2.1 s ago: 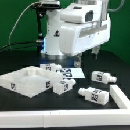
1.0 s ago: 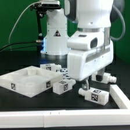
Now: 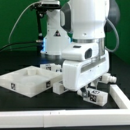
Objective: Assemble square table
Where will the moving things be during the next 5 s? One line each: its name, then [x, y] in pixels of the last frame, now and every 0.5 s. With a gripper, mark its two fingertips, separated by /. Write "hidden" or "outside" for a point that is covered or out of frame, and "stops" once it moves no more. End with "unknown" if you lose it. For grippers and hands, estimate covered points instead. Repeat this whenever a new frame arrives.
white table leg: [93, 96] [91, 77] [84, 66] [80, 68] [79, 71] [78, 74] stops
gripper: [87, 96]/[92, 93] [80, 65]/[86, 63] [77, 67]/[83, 65] [76, 65]/[83, 64] [74, 71]/[81, 70] [72, 74]/[80, 73] [64, 65]/[81, 63] [65, 64]/[83, 62] [62, 74]/[82, 71] [62, 76]/[82, 74] [57, 78]/[77, 76]

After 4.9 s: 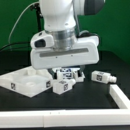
white table leg: [64, 86] [64, 86] [72, 83] [80, 79] [88, 75] [92, 72] [96, 69] [109, 66] [104, 65] [99, 64] [92, 65]
gripper: [56, 78]/[76, 76] [54, 80]/[74, 78] [57, 86]/[76, 85] [62, 86]/[71, 86] [86, 73]/[95, 73] [87, 71]/[96, 71] [91, 69]/[99, 68] [105, 66]/[113, 65] [100, 65]/[107, 64] [94, 64]/[101, 63] [86, 66]/[93, 65]

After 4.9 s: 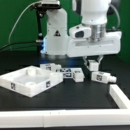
white table leg: [93, 65] [91, 67] [86, 71] stops
gripper: [88, 65]/[95, 65] [87, 67]/[94, 66] [83, 71]/[90, 71] [78, 71]/[94, 70] [77, 57]/[94, 56] [71, 56]/[88, 54] [68, 55]/[86, 53] [49, 57]/[67, 56] [42, 61]/[60, 58] [30, 61]/[50, 55] [13, 71]/[32, 65]

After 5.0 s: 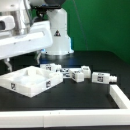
white square tabletop: [31, 81] [31, 81] [31, 81] [31, 81] [32, 81] [57, 86] [57, 88] [75, 95] [83, 98] [87, 99] [90, 99]
gripper: [13, 71]/[32, 65] [9, 75]/[28, 69] [6, 88]/[24, 82] [10, 87]/[21, 84] [6, 81]/[8, 81] [30, 83]/[32, 83] [30, 85]/[31, 85] [44, 93]/[46, 93] [54, 97]/[56, 97] [55, 97]/[57, 97] [59, 99]/[61, 98]

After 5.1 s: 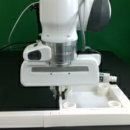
gripper: [59, 98]/[61, 98] [57, 88]/[72, 87] [55, 85]/[78, 84] [63, 73]/[84, 72] [70, 68]/[90, 67] [71, 66]/[90, 65] [71, 71]/[89, 70] [68, 71]/[87, 71] [68, 71]/[86, 71] [68, 71]/[85, 72] [69, 74]/[86, 75]

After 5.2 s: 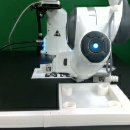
white table leg: [77, 75] [77, 75] hidden [87, 64] [98, 58] [104, 59] [114, 65] [114, 72] [115, 79] [116, 87] [116, 91]
gripper: [69, 74]/[86, 75] [74, 74]/[81, 75] [78, 64]/[86, 63] [86, 55]/[95, 55] [91, 55]/[100, 54] [97, 53]/[107, 52] [107, 56]/[118, 55] [106, 60]/[116, 59] [109, 72]/[120, 71] [111, 77]/[122, 76] [109, 83]/[120, 82]

